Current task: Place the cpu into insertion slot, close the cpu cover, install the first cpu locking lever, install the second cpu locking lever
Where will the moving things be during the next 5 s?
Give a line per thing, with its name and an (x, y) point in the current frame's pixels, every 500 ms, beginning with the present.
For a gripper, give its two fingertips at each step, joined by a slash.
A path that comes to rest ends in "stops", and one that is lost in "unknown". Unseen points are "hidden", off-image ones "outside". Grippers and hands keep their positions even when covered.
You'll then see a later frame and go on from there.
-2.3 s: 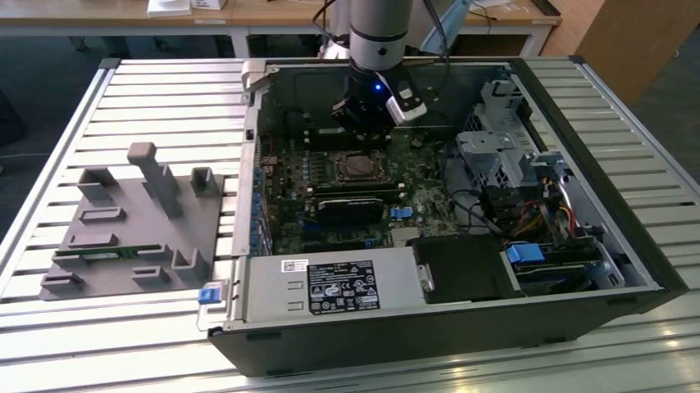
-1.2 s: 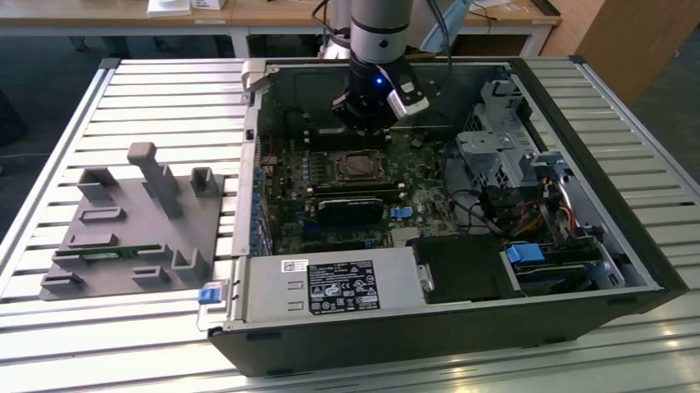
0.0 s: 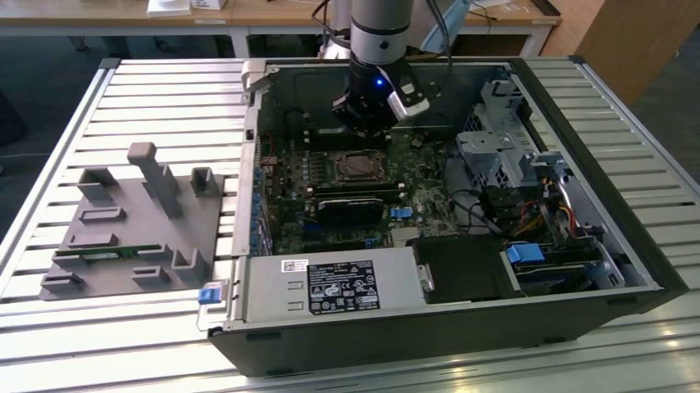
gripper: (367, 149)/(367, 149) (367, 150)/(367, 150) (367, 151)/(367, 151) (368, 151)/(367, 151) (368, 153)/(368, 153) (369, 156)/(368, 156) (369, 160)/(369, 160) stops

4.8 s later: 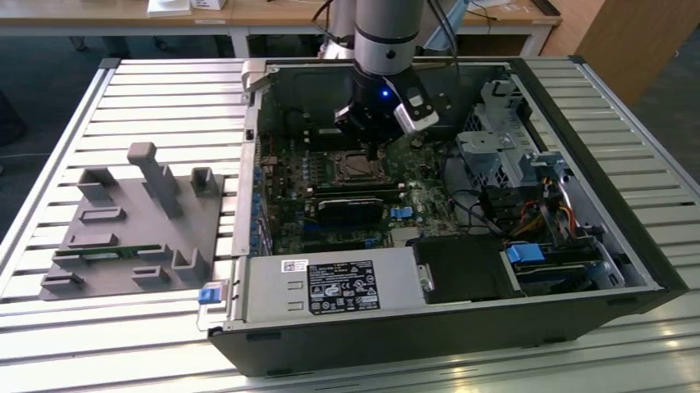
metal cpu locking lever: (383, 169) (382, 169) (382, 169) (380, 170) (376, 170) (372, 171) (370, 172) (368, 173) stops
gripper: (371, 161)/(370, 161) (372, 167)/(371, 167) (373, 174)/(373, 174) (373, 177)/(373, 177) (363, 179)/(363, 179) (358, 180)/(357, 180) (357, 179)/(357, 179) (354, 179)/(354, 179) (351, 180)/(350, 180) stops

